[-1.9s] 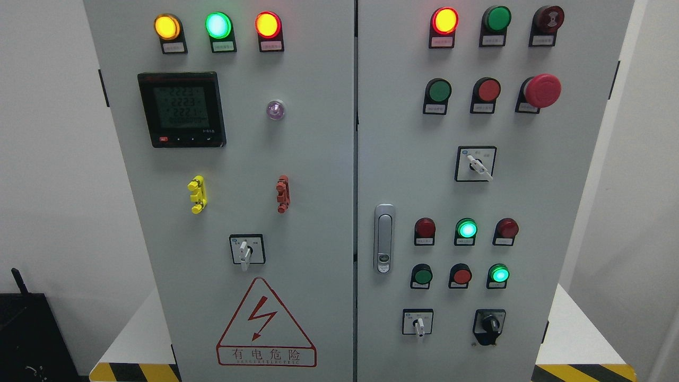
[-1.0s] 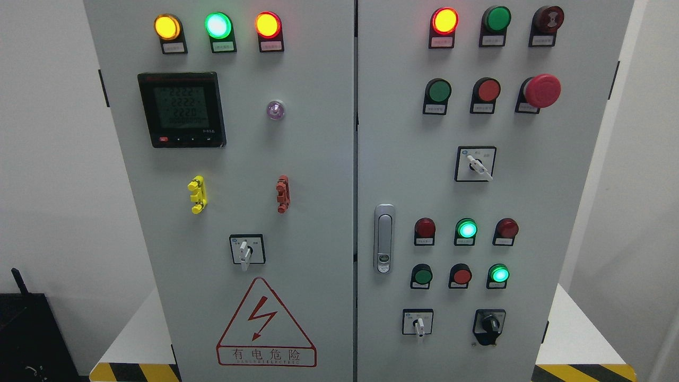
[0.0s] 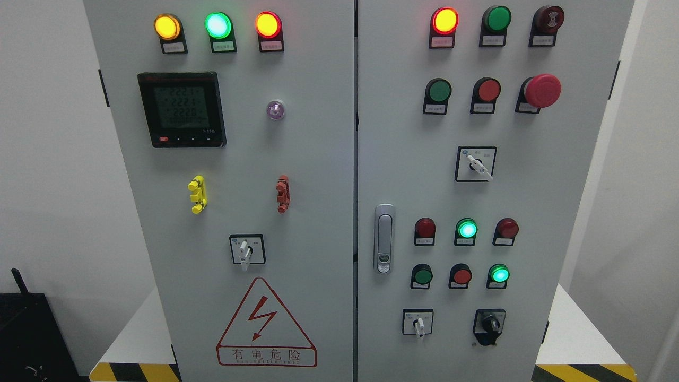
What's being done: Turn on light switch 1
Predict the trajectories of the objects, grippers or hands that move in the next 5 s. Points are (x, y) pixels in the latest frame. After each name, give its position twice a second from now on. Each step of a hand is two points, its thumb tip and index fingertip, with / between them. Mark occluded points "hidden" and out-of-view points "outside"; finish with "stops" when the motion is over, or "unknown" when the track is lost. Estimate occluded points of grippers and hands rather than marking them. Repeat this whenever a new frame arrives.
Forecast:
grey robot hand: outside outside outside outside outside outside (260, 370)/(247, 372) (259, 357)/(247, 360) (258, 333)/(246, 338) (257, 319)/(245, 323) (254, 306)/(242, 312)

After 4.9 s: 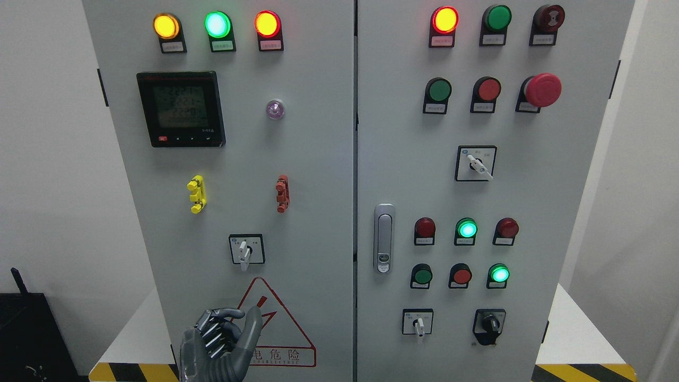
grey robot hand: (255, 309)/(243, 314) (253, 297)/(240, 302) (249, 287)/(237, 292) (250, 280)/(236, 284) (250, 274)/(236, 278) (250, 268)/(236, 273) (250, 262)/(237, 269) (253, 258)/(238, 265) stops

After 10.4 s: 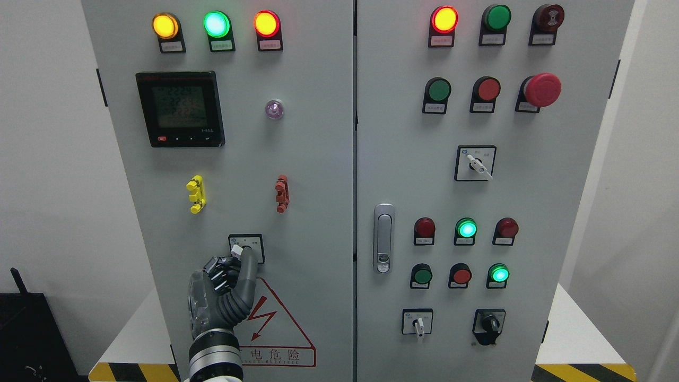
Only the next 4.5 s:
grey robot hand: (247, 248)/(239, 261) (247, 248)/(239, 261) (248, 247)/(239, 261) (249, 247)/(240, 262) (249, 255)/(239, 270) (245, 299)/(235, 310) outside outside outside outside

